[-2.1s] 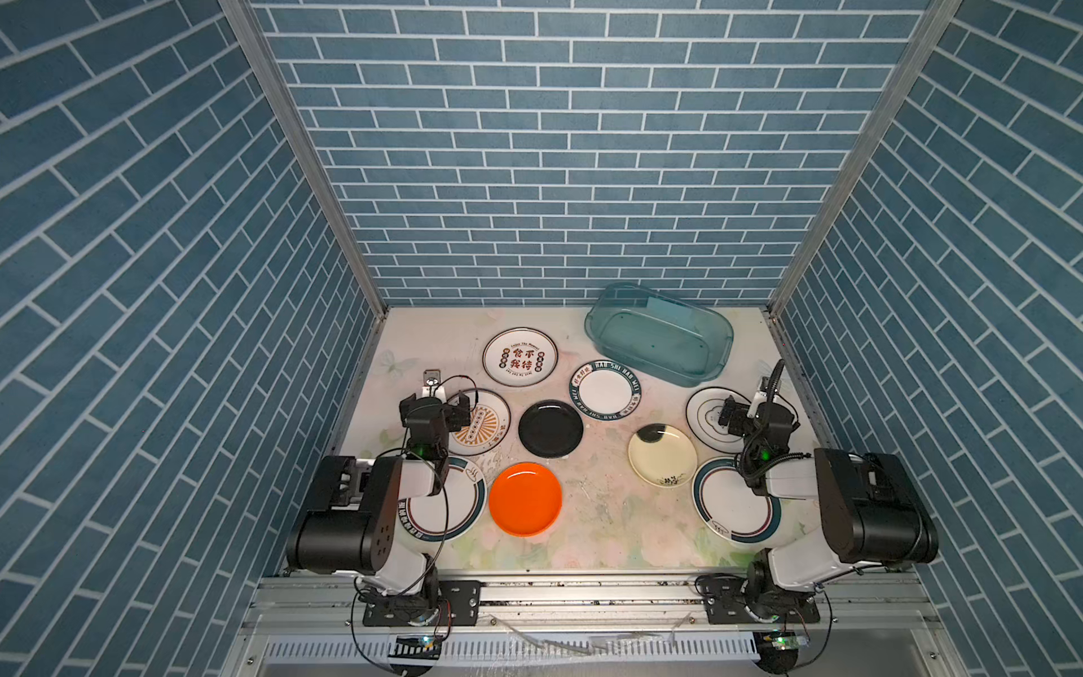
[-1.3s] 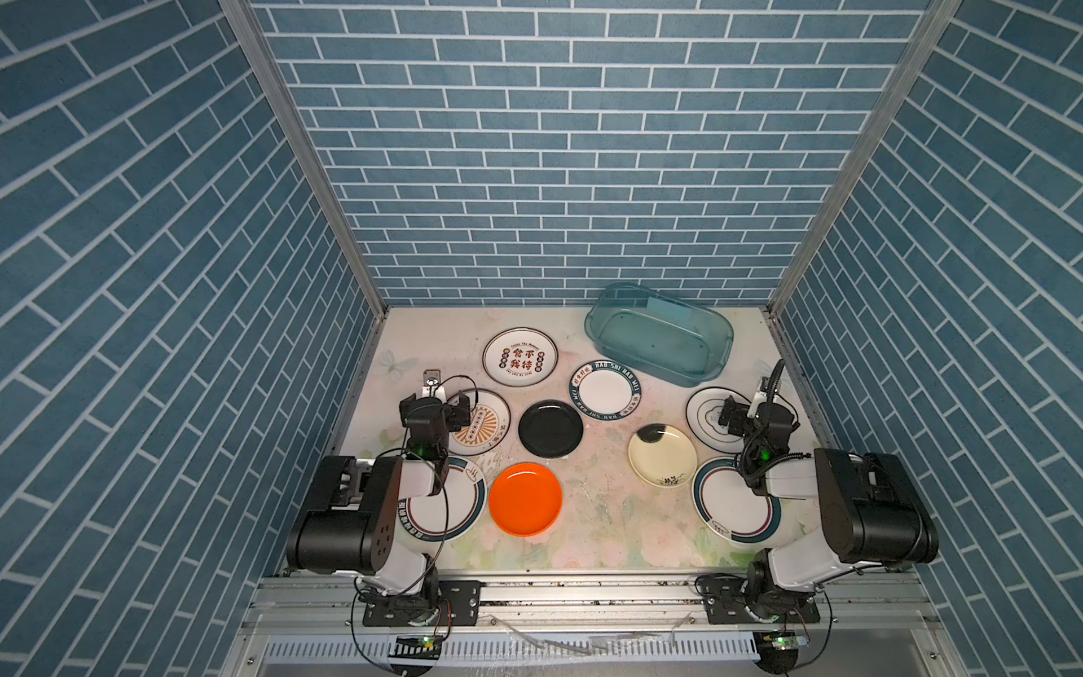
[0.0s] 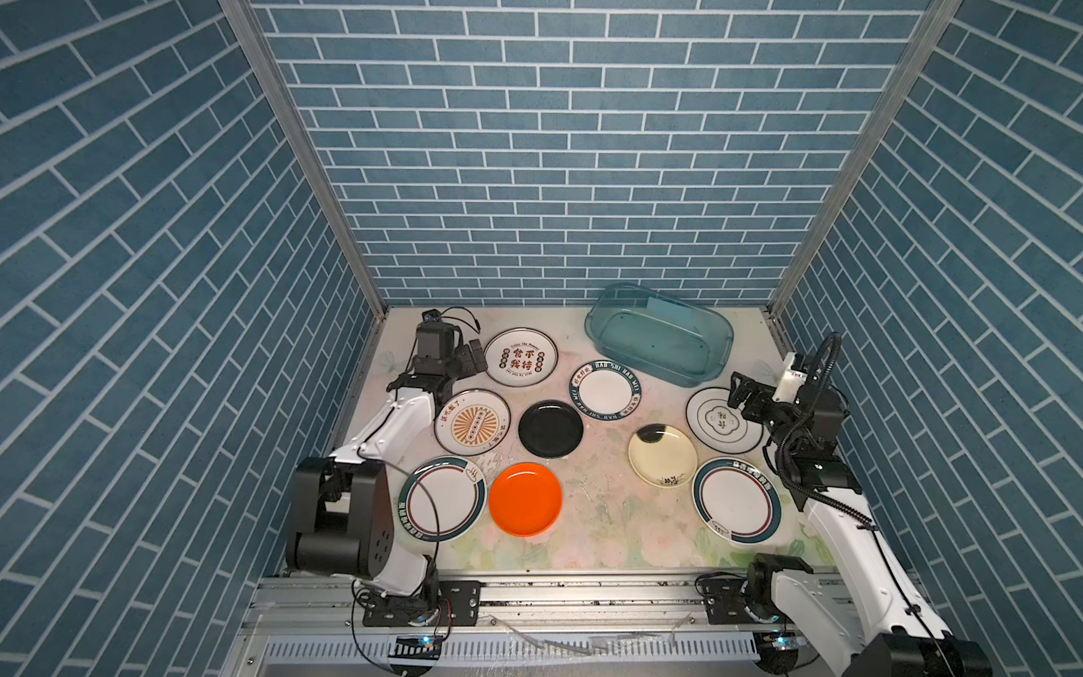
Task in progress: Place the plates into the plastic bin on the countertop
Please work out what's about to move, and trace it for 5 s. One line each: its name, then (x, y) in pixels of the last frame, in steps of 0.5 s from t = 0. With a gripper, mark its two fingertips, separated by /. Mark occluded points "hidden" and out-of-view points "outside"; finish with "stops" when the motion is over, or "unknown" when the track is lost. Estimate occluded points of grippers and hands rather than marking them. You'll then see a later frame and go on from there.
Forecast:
white plate with red characters: (520, 357) (520, 357) (520, 357) (520, 357) (521, 356) (521, 355) (518, 355) (523, 361) (565, 363) (590, 362) (597, 366)
robot's left gripper: (440, 361)/(479, 349) (474, 359)/(498, 346) (476, 366)/(494, 353) (482, 364)/(494, 354) (483, 364)/(490, 358) (487, 359)/(489, 357) (485, 353)/(486, 352) (487, 365)/(488, 364) (531, 357)/(532, 356) (551, 355)/(553, 354) (554, 358)/(558, 356)
robot's right gripper: (732, 375)/(773, 387) (710, 393)/(744, 402) (709, 395)/(740, 404) (707, 401)/(738, 411) (708, 401)/(738, 412) (710, 401)/(739, 414) (713, 397)/(742, 412) (679, 387)/(701, 399) (630, 379)/(648, 388) (629, 368)/(640, 375) (634, 368)/(635, 369)

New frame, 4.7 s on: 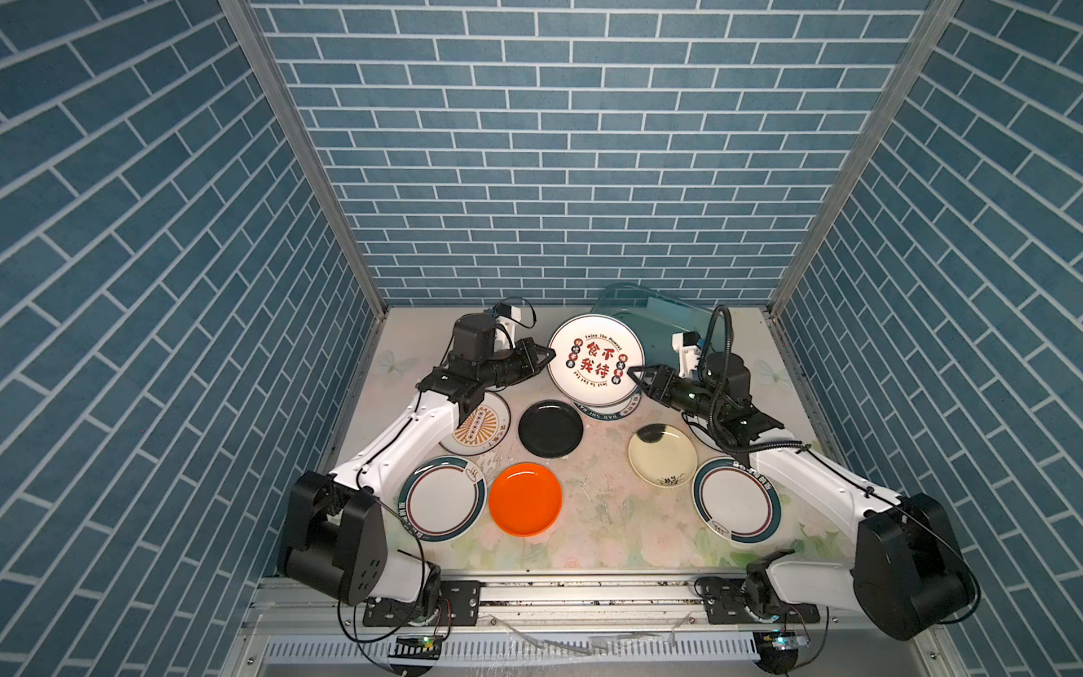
white plate with red characters: (596, 361) (597, 369) (618, 351) (638, 333) (647, 324) (642, 331) stops
robot's left gripper: (553, 354)/(555, 353) (543, 361)/(568, 349) (520, 357)/(553, 349) (500, 369)/(539, 365) (497, 375)/(537, 372) (498, 376)/(537, 373) (499, 379)/(538, 373) (503, 384)/(541, 377) (482, 396)/(522, 385) (400, 478)/(438, 446) (403, 490)/(440, 459)
robot's right gripper: (629, 370)/(636, 375) (635, 374)/(636, 375) (671, 331)/(672, 332) (680, 326)/(681, 327) (670, 334)/(671, 336) (654, 322)/(673, 335) (678, 315)/(703, 331) (716, 384)/(744, 404) (700, 398)/(724, 417) (692, 389)/(712, 406) (688, 388)/(707, 404)

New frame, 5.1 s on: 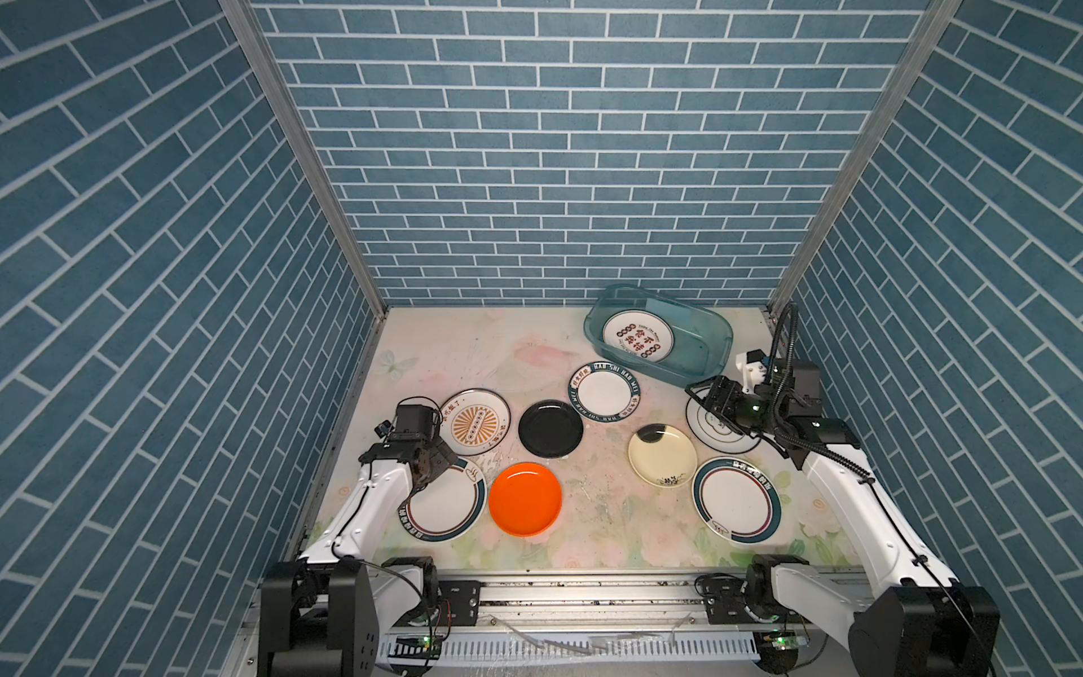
plate with green and red rim: (442, 498) (435, 496) (415, 498) (413, 486) (413, 486) (414, 479) (417, 449) (408, 437) stops
robot's left gripper: (405, 490)/(442, 459) (413, 481)/(448, 452) (415, 465)/(450, 438) (420, 443)/(455, 418) (418, 443)/(453, 416) (424, 454)/(457, 427) (435, 422)/(466, 398) (432, 416)/(465, 392) (398, 461)/(428, 426) (412, 480)/(423, 445) (413, 476)/(419, 455)
robot's right gripper: (688, 388)/(707, 405) (689, 390)/(709, 407) (691, 391)/(712, 407) (694, 391)/(715, 408) (695, 392)/(716, 409) (696, 391)/(718, 408) (699, 395)/(722, 413) (700, 394)/(723, 411) (687, 386)/(705, 400) (669, 387)/(686, 400) (668, 387)/(686, 400)

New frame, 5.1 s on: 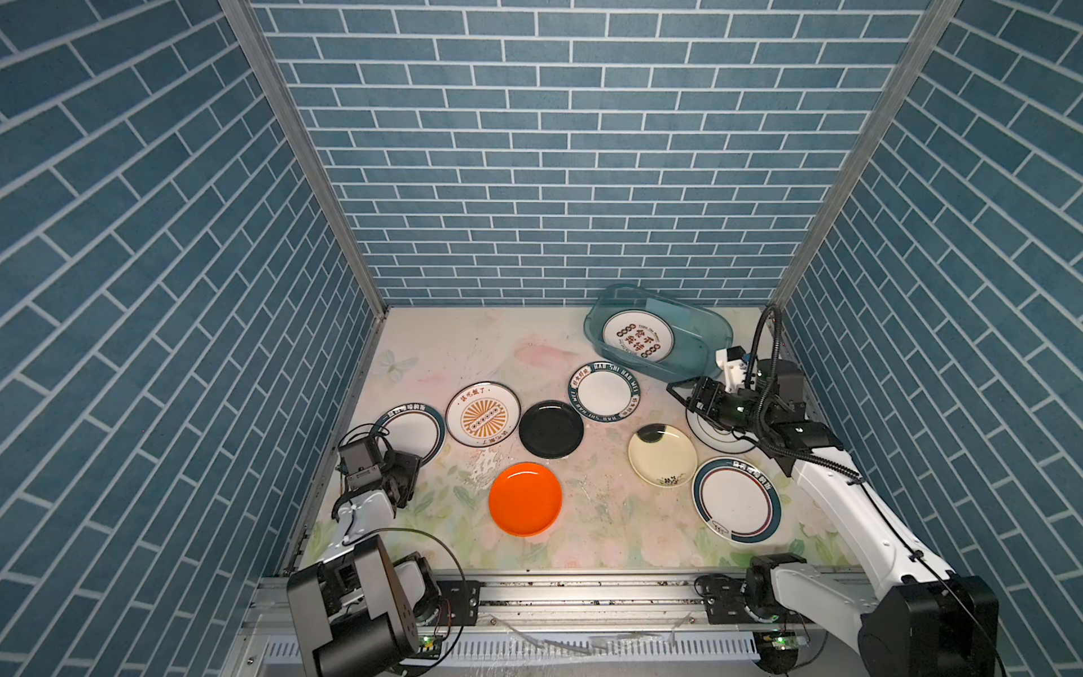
plate with green and red rim: (408, 435) (413, 420) (413, 420) (403, 423) (405, 419) (433, 393) (488, 359) (533, 361) (578, 363) (602, 362) (599, 367)
robot's left gripper: (412, 476)/(417, 457) (408, 459)/(409, 456) (403, 455)/(404, 452) (390, 451)/(391, 448) (389, 445)/(390, 442) (414, 418)/(415, 416) (464, 375)/(466, 374) (525, 377)/(527, 376) (554, 378)/(555, 377) (566, 377)/(567, 376) (561, 387)/(567, 383)
robot's right gripper: (668, 387)/(686, 400) (670, 388)/(688, 401) (671, 387)/(689, 400) (671, 390)/(689, 403) (672, 392)/(690, 405) (671, 399)/(688, 414) (634, 398)/(649, 410) (626, 387)/(640, 396) (627, 378)/(638, 385) (631, 377)/(639, 382) (633, 371)/(634, 371)

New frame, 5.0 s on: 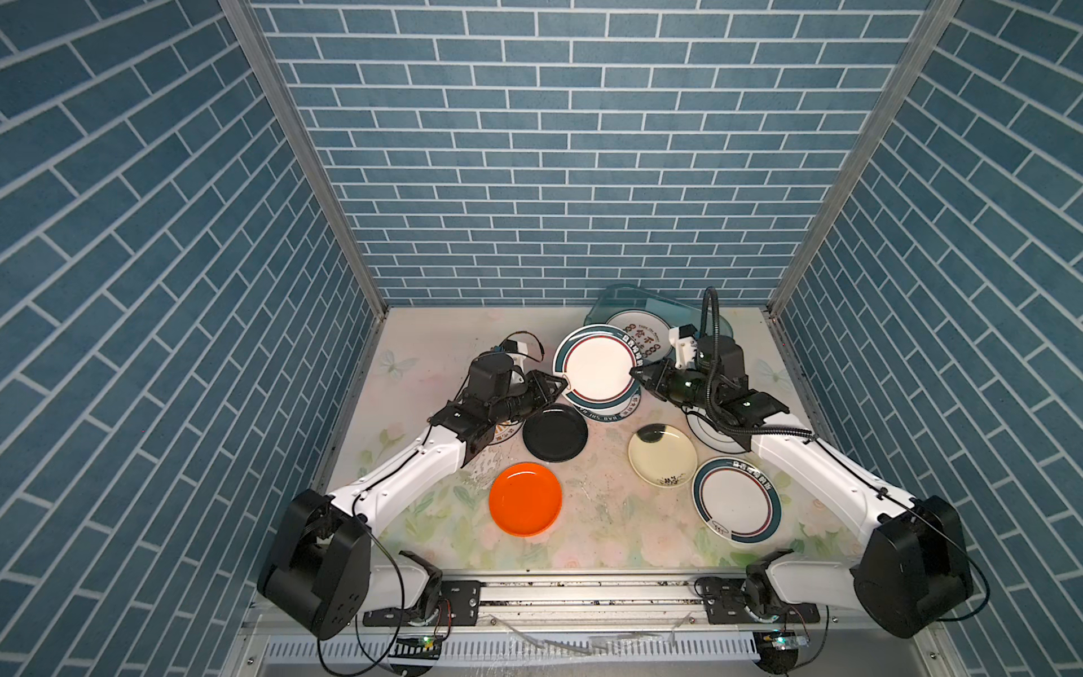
plate with green and red rim: (599, 367) (628, 348) (647, 320) (653, 306) (642, 314) (638, 329) stops
robot's left gripper: (561, 387)/(567, 383) (518, 385)/(551, 372) (483, 390)/(522, 379) (498, 384)/(536, 380) (502, 381)/(540, 379) (503, 383)/(540, 380) (503, 387)/(540, 384) (504, 388)/(541, 385) (523, 389)/(556, 387) stops
robot's right gripper: (633, 371)/(634, 371) (655, 357)/(657, 358) (694, 307)/(695, 308) (676, 316)/(678, 317) (664, 318)/(665, 319) (656, 323)/(665, 332) (658, 310)/(684, 331) (700, 335)/(731, 358) (733, 430)/(768, 465) (745, 469)/(776, 509) (740, 490)/(770, 532)

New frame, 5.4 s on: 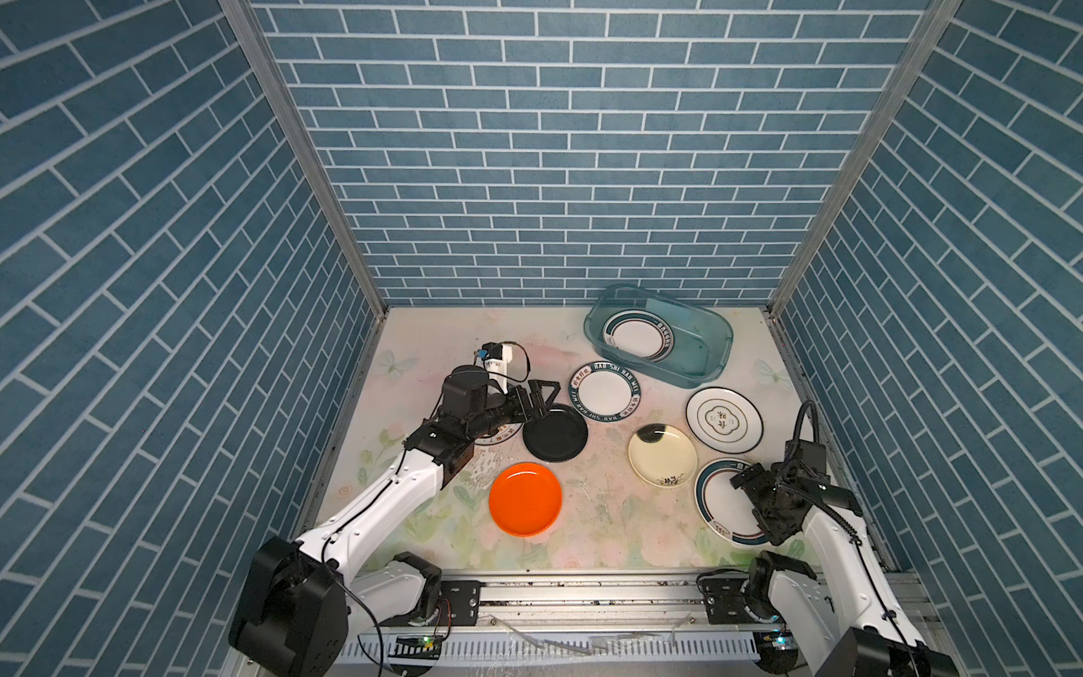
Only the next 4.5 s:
plate with green and red rim: (739, 503) (739, 503) (739, 503) (735, 496) (728, 490) (717, 474) stops
cream plate: (662, 454) (662, 454) (662, 454) (660, 453) (654, 450) (641, 445) stops
robot's right gripper: (733, 484)/(759, 523) (747, 467)/(777, 505) (769, 486)/(803, 527) (745, 495)/(772, 536) (743, 485)/(763, 521) (745, 502)/(750, 510) (745, 504)/(749, 512) (745, 506)/(747, 510) (744, 497)/(744, 498) (738, 493)/(743, 503)

